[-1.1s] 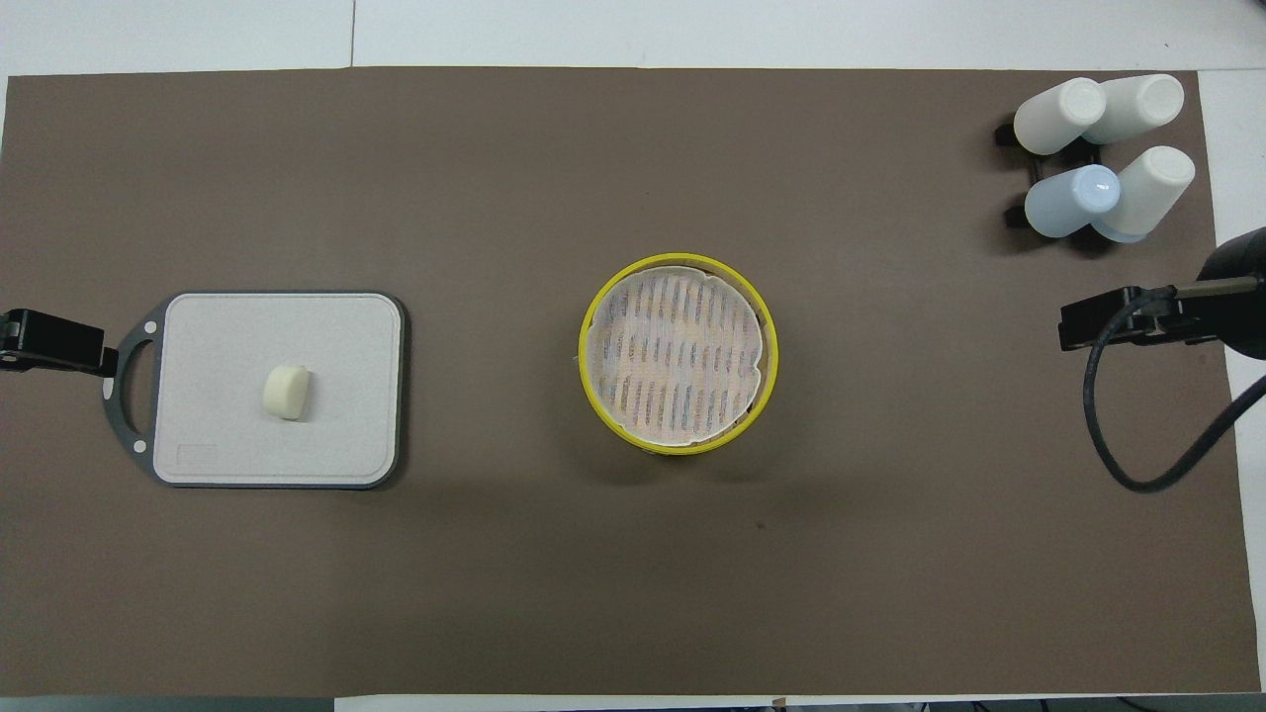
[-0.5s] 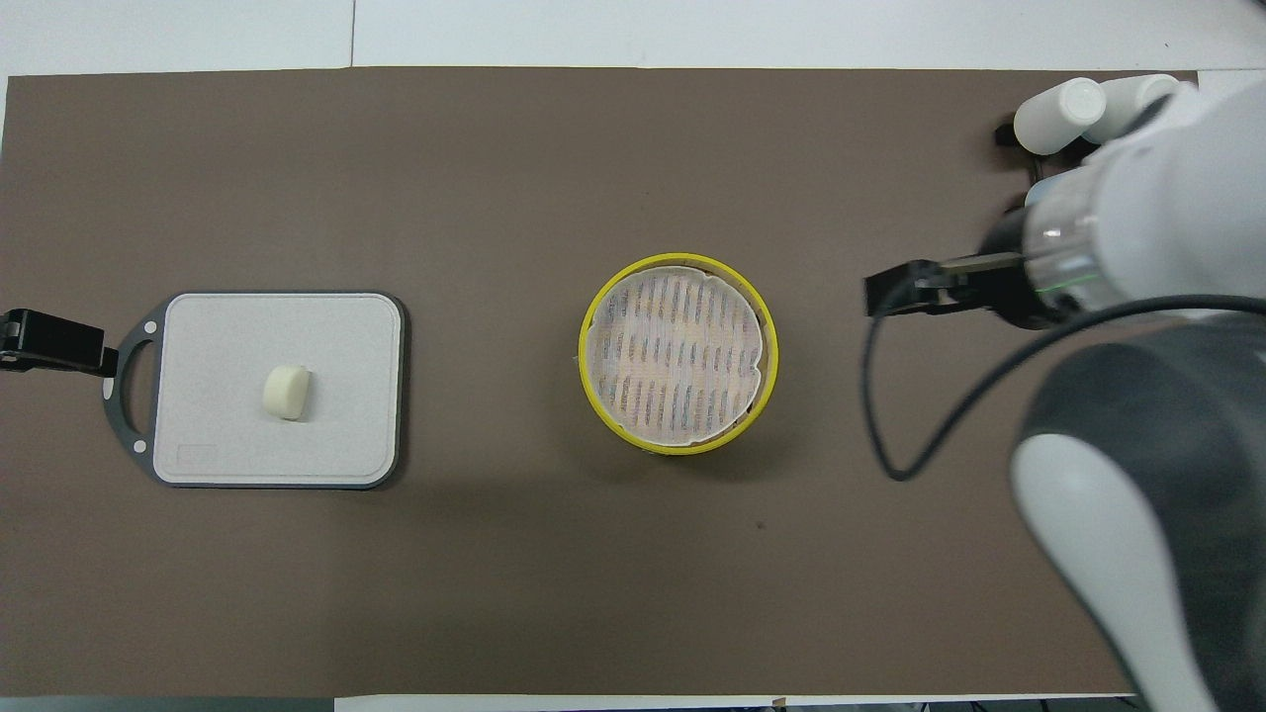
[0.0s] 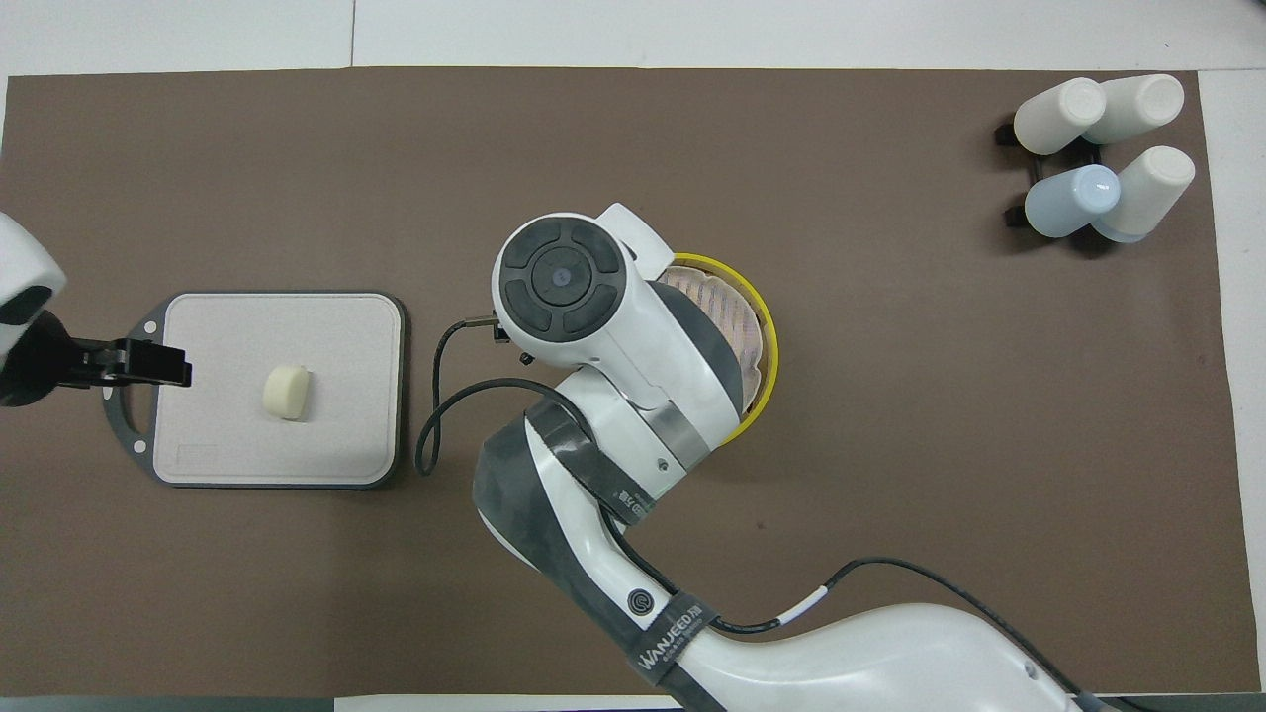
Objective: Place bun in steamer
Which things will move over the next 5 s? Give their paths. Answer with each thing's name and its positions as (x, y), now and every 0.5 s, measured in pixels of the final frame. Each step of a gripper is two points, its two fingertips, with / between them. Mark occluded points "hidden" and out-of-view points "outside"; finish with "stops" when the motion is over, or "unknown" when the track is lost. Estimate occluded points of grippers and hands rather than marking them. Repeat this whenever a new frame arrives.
pale white bun: (289, 392) (289, 392) (289, 390) (289, 382) hidden hidden hidden hidden (651, 344) hidden hidden
yellow-rimmed steamer lid with white liner: (678, 354) (678, 354) (682, 351) (859, 273) (1050, 274) (1118, 261) (1118, 259) (1075, 257) (884, 265) (690, 327) (680, 338)
robot's left gripper: (177, 372)/(82, 376) (311, 415)/(239, 409) (322, 408)/(265, 398) (298, 394)/(288, 393) (401, 295)/(394, 296) (645, 340)/(639, 342) (655, 355)/(644, 358) (649, 329)/(581, 356) (363, 314)/(272, 346) (153, 346)/(56, 362) (117, 348)/(8, 360)
robot's right gripper: (620, 328)/(536, 331) (613, 341)/(545, 346) (587, 349)/(579, 349) (744, 285)/(736, 287) (920, 302)/(912, 305) (986, 297)/(978, 300) (982, 299)/(974, 303) (978, 297)/(970, 300) (782, 287)/(774, 290) (592, 340)/(585, 342) (586, 355)/(579, 356)

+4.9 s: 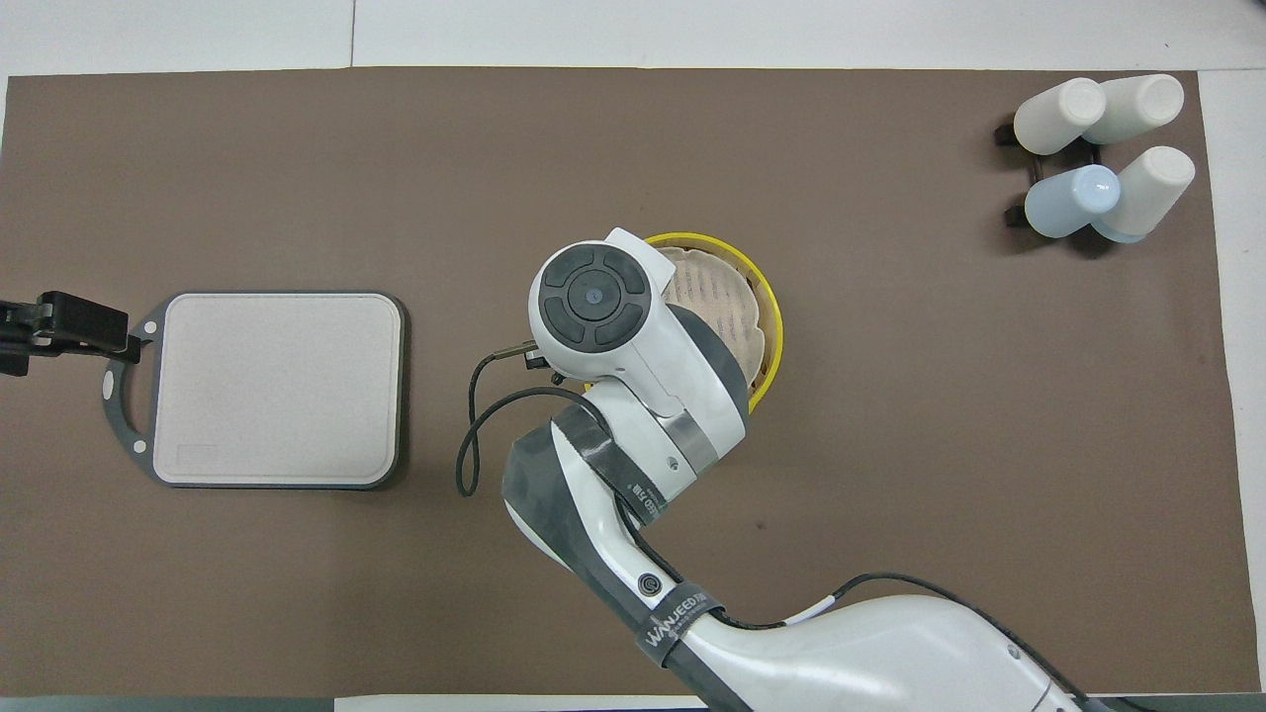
robot's left gripper: (127, 350)/(22, 363) (119, 341)/(7, 350) (122, 339)/(10, 347) (117, 338)/(4, 345) (116, 339)/(4, 344) (123, 339)/(12, 343) stops
robot's right gripper: (590, 351)/(584, 352) (587, 361)/(580, 363) (585, 371)/(578, 372) (602, 369)/(547, 378) (908, 262)/(813, 274) (1108, 287)/(1008, 302) (1161, 302)/(1054, 316) (1166, 299)/(1058, 313) (1181, 297)/(1073, 308) (1211, 299)/(1103, 305) (1214, 299)/(1105, 305)

